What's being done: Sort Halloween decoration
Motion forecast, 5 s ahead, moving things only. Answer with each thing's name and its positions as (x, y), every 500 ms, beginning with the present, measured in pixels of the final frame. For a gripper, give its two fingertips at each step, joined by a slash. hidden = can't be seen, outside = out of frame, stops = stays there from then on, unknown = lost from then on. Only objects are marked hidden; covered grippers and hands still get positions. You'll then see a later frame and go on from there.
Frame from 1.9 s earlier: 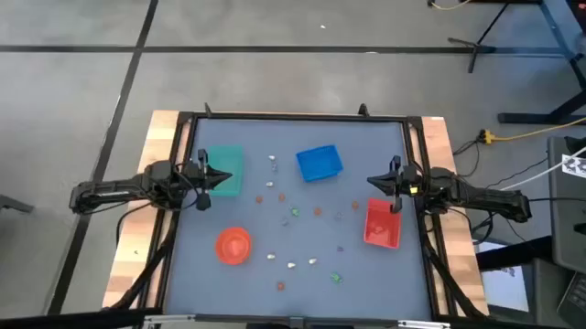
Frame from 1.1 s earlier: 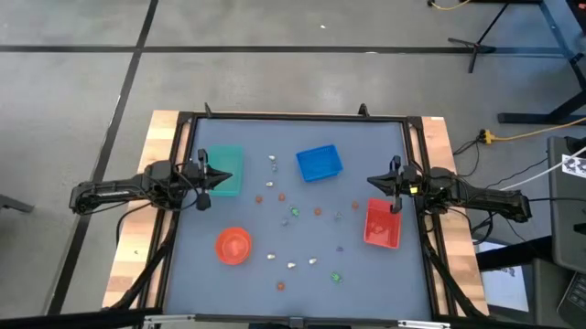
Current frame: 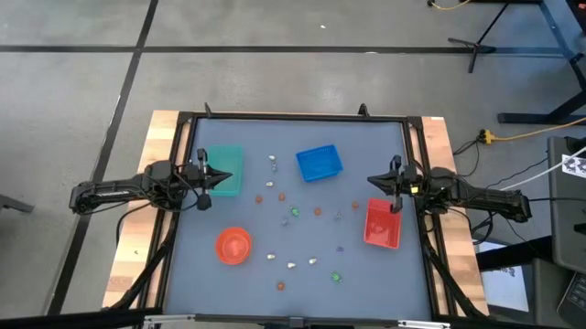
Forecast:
robot's right gripper: (368, 179)/(368, 179) (379, 174)/(378, 165) (372, 175)/(371, 161) (352, 192)/(353, 180) (346, 216)/(344, 203) (344, 218)/(343, 204) (343, 217)/(342, 203) (337, 214)/(340, 201) (336, 212)/(342, 201) stops

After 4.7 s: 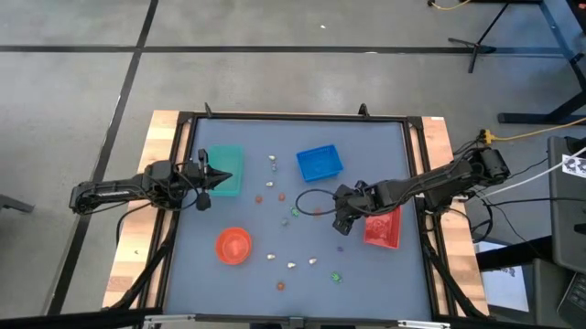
robot's right gripper: (336, 214)/(343, 204) (337, 216)/(343, 206) (338, 215)/(342, 208) (339, 214)/(341, 210) (338, 214)/(341, 210) (338, 214)/(341, 210) (338, 214)/(341, 210) (339, 213)/(340, 211) (340, 212)/(340, 212) (338, 214)/(338, 214) (331, 186)/(331, 186)

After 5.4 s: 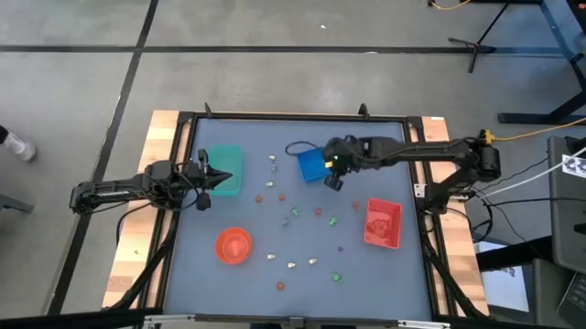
robot's right gripper: (330, 165)/(330, 165) (328, 163)/(329, 162) (326, 166)/(331, 157) (317, 188)/(320, 178) (327, 219)/(325, 208) (333, 223)/(332, 212) (334, 226)/(333, 216) (333, 226)/(332, 216) (333, 223)/(333, 221) (331, 223)/(330, 221) (358, 224)/(357, 221)

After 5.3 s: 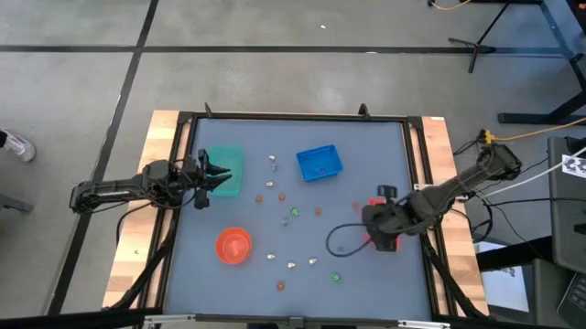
robot's left gripper: (231, 172)/(231, 176) (229, 166)/(229, 171) (235, 166)/(236, 170) (250, 165)/(251, 169) (270, 179)/(270, 183) (271, 180)/(272, 188) stops
robot's right gripper: (373, 220)/(373, 217) (385, 218)/(386, 215) (382, 221)/(383, 215) (381, 225)/(384, 211) stops

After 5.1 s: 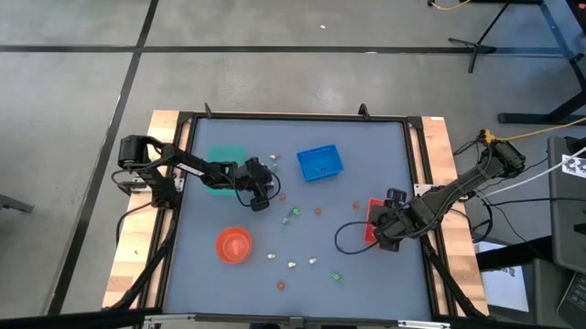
small white decoration: hidden hidden hidden (272, 165) (243, 163) (232, 164) (234, 164) (234, 164) hidden hidden hidden
robot's left gripper: (271, 183)/(272, 188) (273, 183)/(274, 186) (274, 181)/(274, 184) (272, 165)/(273, 167) (242, 164)/(243, 166) (231, 163)/(233, 167) (230, 162)/(235, 170) (233, 160)/(237, 168) (251, 146)/(256, 154) (268, 139)/(272, 147) (284, 138)/(288, 145)

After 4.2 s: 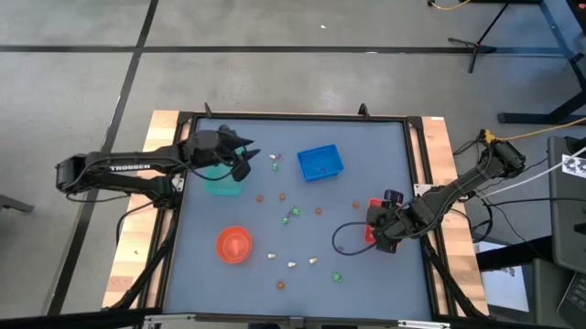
robot's left gripper: (257, 142)/(261, 150) (278, 134)/(282, 142) (282, 144)/(286, 151) (281, 151)/(285, 157) (280, 150)/(284, 157) (279, 154)/(283, 160) (280, 156)/(282, 159) (280, 156)/(281, 159) (280, 156)/(281, 158) (281, 154)/(283, 156) (277, 155)/(278, 158)

